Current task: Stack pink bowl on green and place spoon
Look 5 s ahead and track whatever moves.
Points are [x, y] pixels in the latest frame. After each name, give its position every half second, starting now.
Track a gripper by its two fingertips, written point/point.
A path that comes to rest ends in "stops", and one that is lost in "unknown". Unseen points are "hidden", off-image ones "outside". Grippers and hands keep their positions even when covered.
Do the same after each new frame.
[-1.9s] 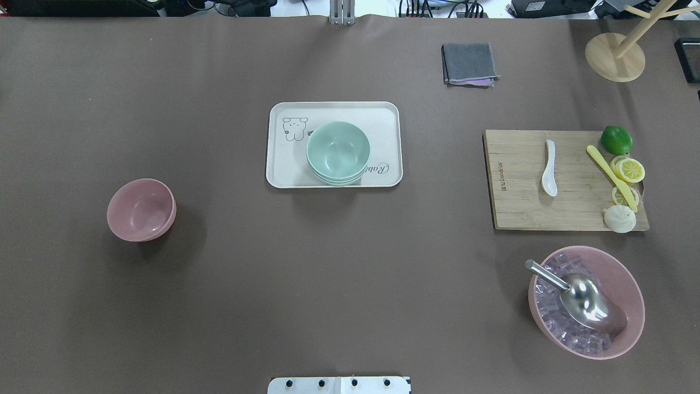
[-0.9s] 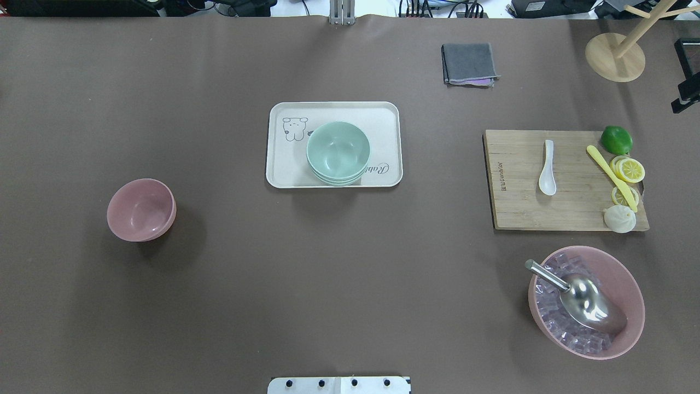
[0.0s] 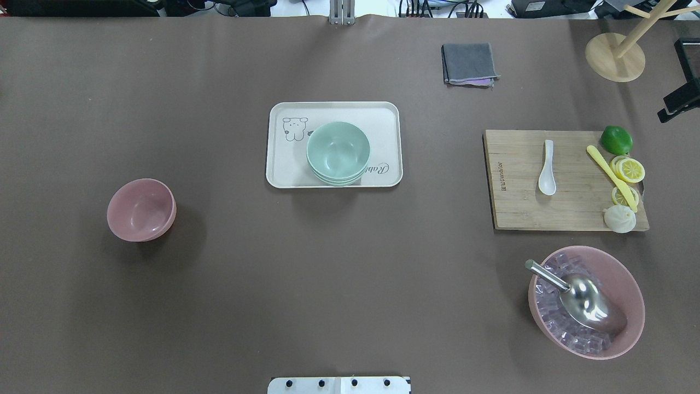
small pink bowl: [141, 210] [141, 210] [141, 210] [144, 210] [153, 212] [186, 198] [245, 170] [292, 157] [338, 145] [343, 141] [338, 146]
robot's left gripper: outside outside [38, 149]/[80, 150] [89, 191]/[126, 193] [109, 213]/[138, 216] [153, 208]/[155, 208] [227, 167]/[229, 167] [292, 157]/[294, 157] [311, 150]/[313, 150] [314, 145]/[316, 145] [303, 138]/[333, 136]
robot's right gripper: [663, 118]/outside [651, 125]/[695, 121] [619, 134]/[663, 134] [601, 134]/[644, 133] [596, 132]/[639, 131] [583, 130]/[625, 128] [553, 144]/[591, 144] [541, 160]/[577, 160] [538, 162]/[573, 163] [538, 167]/[567, 167] [543, 168]/[552, 169]

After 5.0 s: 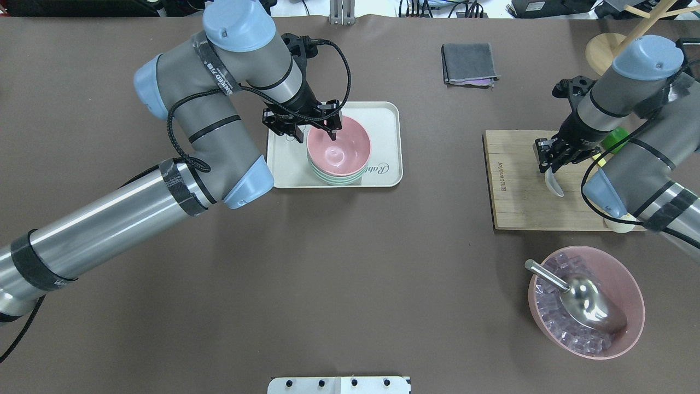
white ceramic spoon: [552, 178] [530, 146] [427, 125] [348, 123] [342, 140] stops
robot's left gripper: [304, 138]/[332, 136] [253, 120]/[294, 115] [130, 116]/[168, 116] [95, 125]/[132, 126] [93, 126]/[130, 127] [75, 123]/[114, 124] outside/[26, 132] outside outside outside outside
robot's right gripper: [543, 169]/[552, 169] [522, 137]/[530, 138] [423, 114]/[431, 117] [349, 112]/[357, 116] [341, 120]/[360, 130] [462, 85]/[499, 106] [632, 96]/[672, 101] outside outside outside outside

